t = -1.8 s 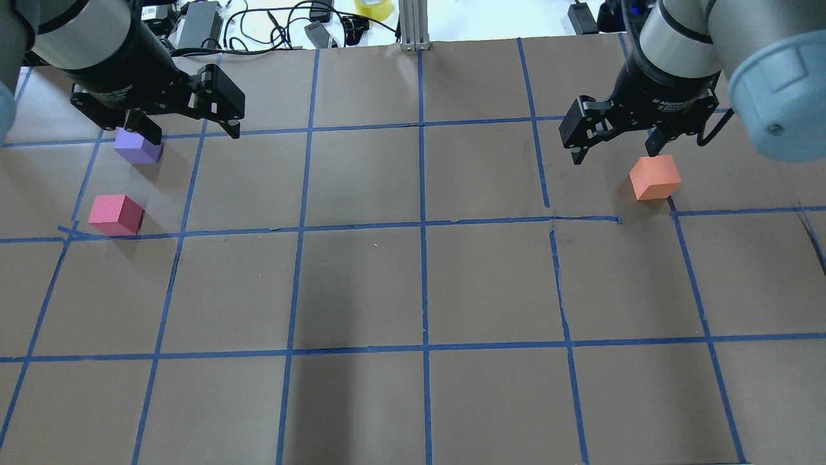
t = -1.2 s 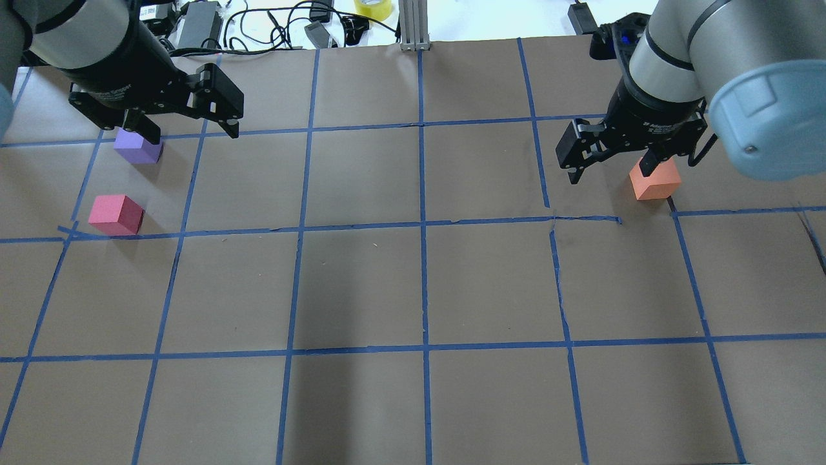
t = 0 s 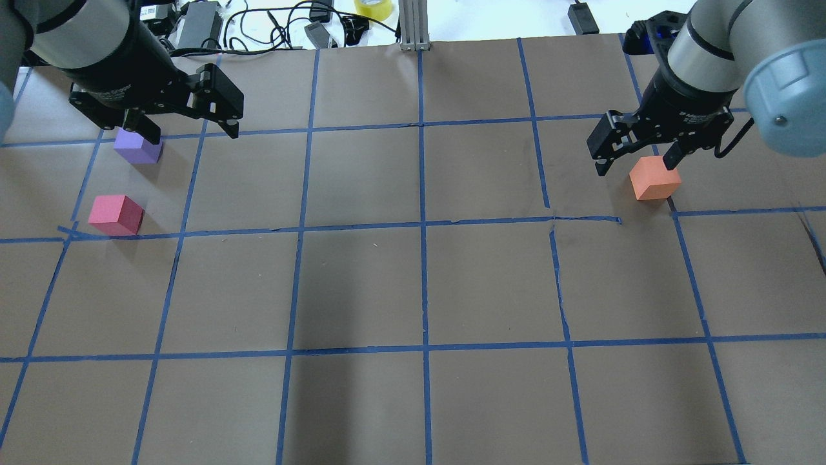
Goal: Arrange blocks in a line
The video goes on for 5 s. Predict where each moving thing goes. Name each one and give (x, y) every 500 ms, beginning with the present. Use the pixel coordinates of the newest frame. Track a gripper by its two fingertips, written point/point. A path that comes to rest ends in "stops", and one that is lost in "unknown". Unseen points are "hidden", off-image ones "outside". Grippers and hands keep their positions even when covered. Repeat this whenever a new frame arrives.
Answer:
orange block: (656, 177) (656, 177) (656, 177) (656, 177) (656, 177) (656, 177) (656, 177) (655, 178) (642, 149) (561, 142) (458, 143)
robot's right gripper: (600, 170)/(663, 165) (640, 149)/(693, 139) (645, 145)/(693, 132) (650, 157)/(695, 147) (647, 160)/(692, 152) (646, 156)/(691, 148) (635, 170)/(678, 166) (638, 182)/(670, 179) (641, 156)/(670, 154) (540, 128)/(570, 126) (433, 131)/(460, 128)

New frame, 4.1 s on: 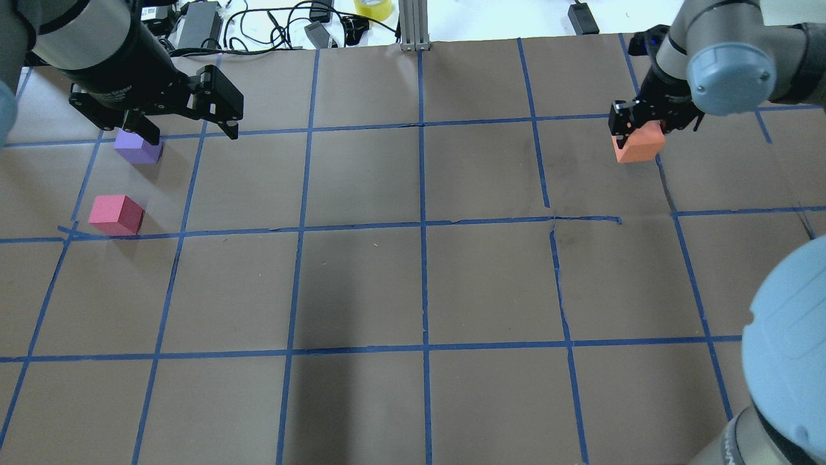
orange block: (639, 141) (536, 142) (432, 143) (398, 157) (392, 162) stops
robot's left gripper: (162, 139)/(233, 133) (161, 139)/(231, 132) (159, 138)/(230, 131) (158, 138)/(229, 131) (156, 138)/(227, 131) (172, 135)/(238, 128) (237, 131)/(290, 125) (327, 125)/(373, 122) (361, 140)/(404, 134) (379, 159)/(420, 153) (379, 163)/(415, 160)
robot's right gripper: (625, 145)/(655, 143) (508, 127)/(537, 125) (415, 138)/(441, 135) (383, 165)/(408, 162) (374, 163)/(413, 160) (383, 138)/(433, 136) (451, 98)/(514, 95) (508, 78)/(571, 71) (527, 92)/(591, 83) (555, 119)/(620, 114) (571, 126)/(639, 123)

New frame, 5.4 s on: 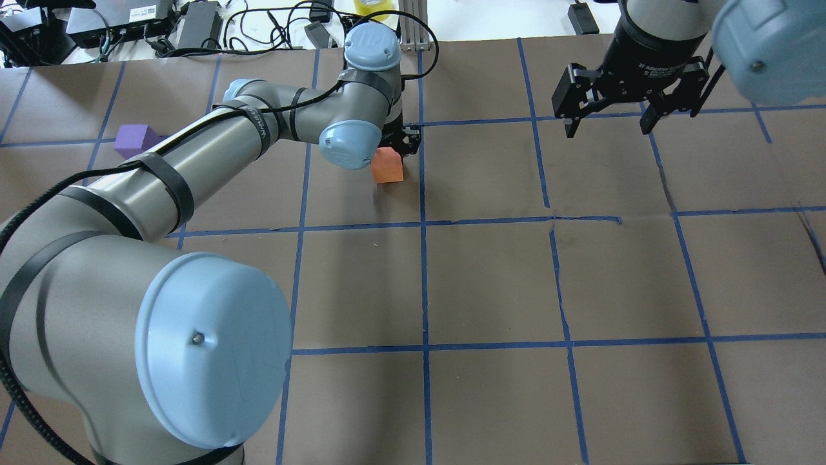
orange block: (387, 164) (360, 157) (217, 164) (143, 158) (120, 149) (111, 150) (110, 157) (114, 163) (119, 168) (126, 173) (128, 174)
robot's left gripper: (377, 163)/(400, 161) (303, 163)/(327, 162) (205, 167)/(230, 168) (138, 164)/(163, 164) (121, 147)/(146, 147) (113, 153)/(136, 153) (112, 160)/(135, 160) (117, 167)/(139, 166) (121, 172)/(143, 171) (128, 177)/(150, 177) (129, 177)/(151, 176)
robot's right gripper: (572, 131)/(641, 128) (569, 132)/(639, 130) (574, 146)/(645, 144) stops

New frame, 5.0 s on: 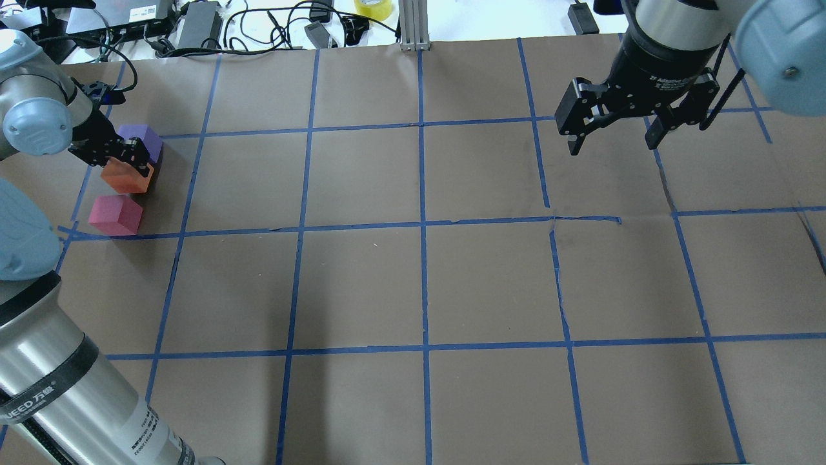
robot's left gripper: (129, 177)/(151, 177) (132, 177)/(153, 177) (131, 176)/(152, 176) (135, 178)/(156, 178) (128, 178)/(165, 178) (118, 171)/(156, 172) (101, 165)/(142, 167) (90, 158)/(133, 161) (80, 135)/(127, 139) (83, 121)/(137, 121) (54, 138)/(119, 137)

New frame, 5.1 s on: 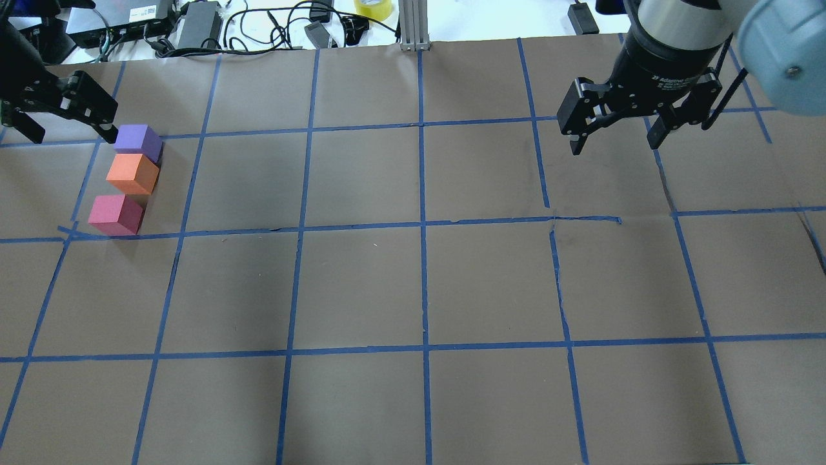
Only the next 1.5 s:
robot's left gripper: (49, 141)/(116, 140) (92, 140)/(160, 131) (181, 136)/(249, 131) (192, 138)/(260, 134)

